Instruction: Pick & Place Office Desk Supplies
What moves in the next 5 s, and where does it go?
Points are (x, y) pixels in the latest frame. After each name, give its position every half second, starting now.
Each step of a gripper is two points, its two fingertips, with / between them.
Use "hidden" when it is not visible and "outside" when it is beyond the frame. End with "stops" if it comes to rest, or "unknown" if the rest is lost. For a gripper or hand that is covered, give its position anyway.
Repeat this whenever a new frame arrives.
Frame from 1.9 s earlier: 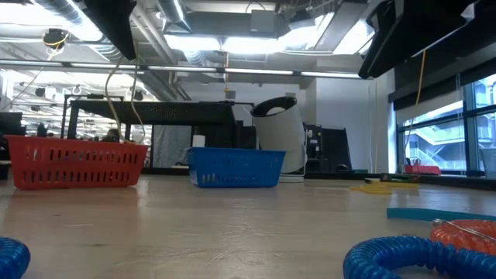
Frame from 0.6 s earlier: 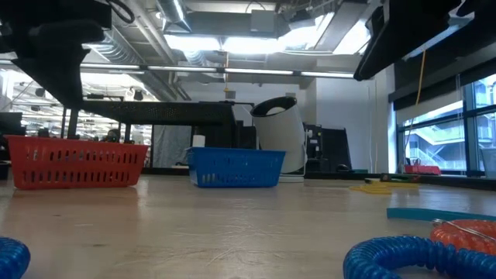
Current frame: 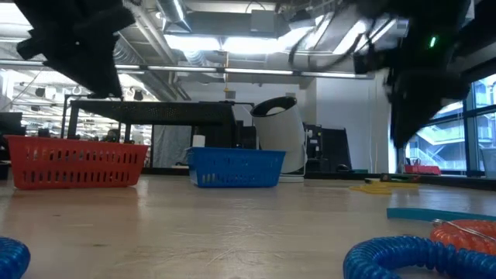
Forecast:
yellow cord: (370, 189) (370, 189) (370, 189) (370, 189) (357, 182) (334, 159) (324, 134) (325, 112) (325, 90) (318, 93) (271, 119)
robot's left gripper: (109, 97)/(120, 96) (159, 72)/(169, 65) (175, 59)/(184, 51) (176, 58)/(185, 50) (176, 57)/(185, 49) (179, 57)/(187, 49) (235, 35)/(238, 25) outside (305, 25)/(317, 1) (317, 25)/(317, 24) (308, 43)/(308, 43)
robot's right gripper: (397, 146)/(393, 139) (374, 187)/(382, 186) (350, 186)/(366, 190) (356, 196)/(365, 196) (358, 193)/(358, 193) (324, 139)/(324, 139) (314, 50)/(314, 50) (322, 13)/(321, 13) outside outside outside/(320, 6)

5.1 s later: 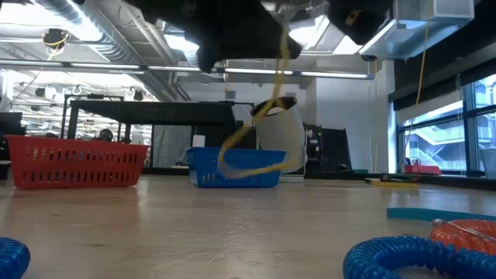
yellow cord: (260, 126) (167, 101) (123, 117) (86, 127) (72, 129) hidden hidden hidden hidden hidden hidden
robot's left gripper: (298, 52)/(298, 52) (202, 34)/(202, 34) (135, 67)/(135, 67) (82, 120)/(82, 120) (63, 119)/(63, 119) (64, 113)/(65, 113) (89, 121)/(89, 121) (76, 127)/(82, 126) (94, 116)/(103, 114) (126, 100)/(134, 92) (137, 90)/(145, 81)
robot's right gripper: outside/(331, 3) outside outside outside outside outside outside outside (463, 7)/(426, 41) outside/(468, 201) (475, 214)/(410, 202)

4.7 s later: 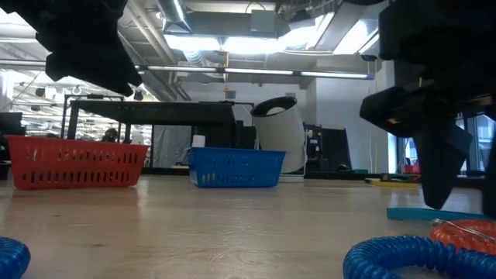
teal utility knife: (443, 215) (444, 216) (444, 217) (428, 184) (400, 128) hidden hidden hidden hidden hidden hidden
robot's left gripper: (133, 94)/(140, 85) (138, 90)/(145, 81) (138, 89)/(146, 80) (141, 86)/(149, 77) (151, 76)/(158, 67) (191, 52)/(197, 41) (250, 8)/outside outside outside outside (214, 65)/(214, 65)
robot's right gripper: (489, 213)/(434, 205) (467, 224)/(404, 207) (458, 248)/(405, 229) (431, 240)/(420, 236) (410, 174)/(409, 174) (323, 6)/(322, 7) outside outside outside outside outside

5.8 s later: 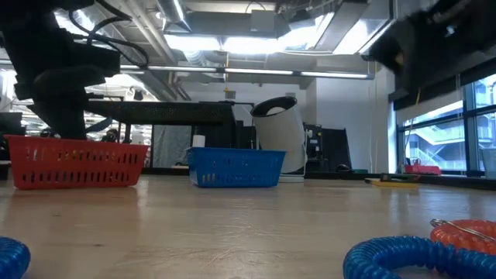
orange coil keychain: (470, 238) (470, 238) (470, 238) (472, 235) (474, 233) (431, 182) (358, 99) (299, 33) (299, 35) (300, 37) (289, 58)
robot's left gripper: (84, 149)/(84, 149) (81, 149)/(83, 150) (108, 123)/(113, 122) (157, 43)/(159, 34) (182, 7)/outside outside (247, 35)/(256, 19) (283, 48)/(302, 29) (294, 41)/(295, 39) (293, 42)/(295, 40) (286, 50)/(288, 49)
robot's right gripper: (474, 47)/(408, 88) outside/(470, 195) outside/(396, 178) (483, 253)/(386, 229) (467, 260)/(451, 256) (408, 109)/(404, 109) (311, 23)/(309, 24) (301, 27)/(299, 26) (301, 26)/(299, 25) (319, 27)/(307, 30) outside/(354, 4)

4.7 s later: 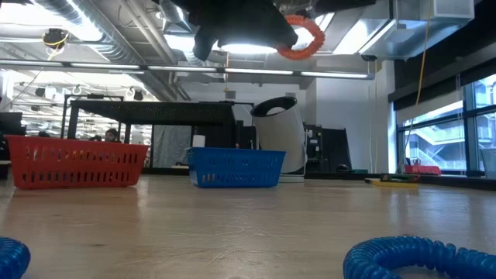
orange coil keychain: (300, 37) (281, 71) (245, 126) (230, 145) (229, 155) (229, 159) stops
blue coil keychain: (425, 263) (425, 263) (425, 263) (425, 263) (425, 263) (425, 263) (425, 263) (425, 260) (414, 242) (400, 237) (409, 242)
robot's left gripper: (292, 43)/(294, 42) (276, 74)/(278, 73) (235, 134)/(237, 134) (223, 151)/(225, 151) (221, 154)/(226, 155) (234, 122)/(241, 121) (214, 79)/(216, 64) (157, 2)/outside outside (167, 8)/outside (181, 12)/outside
robot's right gripper: (335, 4)/(317, 13) outside/(378, 17) (427, 29)/(385, 53) (410, 36)/(377, 55) (409, 43)/(377, 62) (406, 57)/(363, 83) (427, 93)/(343, 130) (444, 212)/(320, 210) outside/(304, 252) outside/(340, 272) (368, 229)/(356, 226)

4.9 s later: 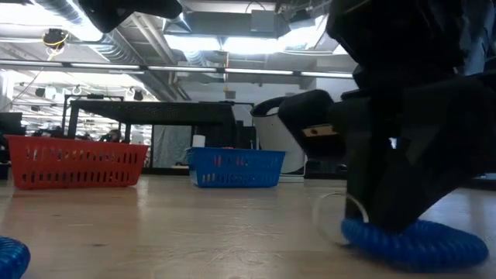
blue coil keychain: (409, 242) hidden hidden hidden hidden hidden hidden hidden (241, 126) (230, 144) hidden
robot's left gripper: (179, 12)/outside (211, 13)/outside outside outside outside outside outside (271, 58)/(272, 57) (227, 136)/(228, 136) (221, 148)/(223, 148) (227, 123)/(236, 119)
robot's right gripper: (363, 252)/(352, 248) (305, 60)/(301, 61) outside outside outside outside outside outside/(359, 9) (372, 28)/(355, 41) (372, 35)/(354, 47) (372, 35)/(354, 47)

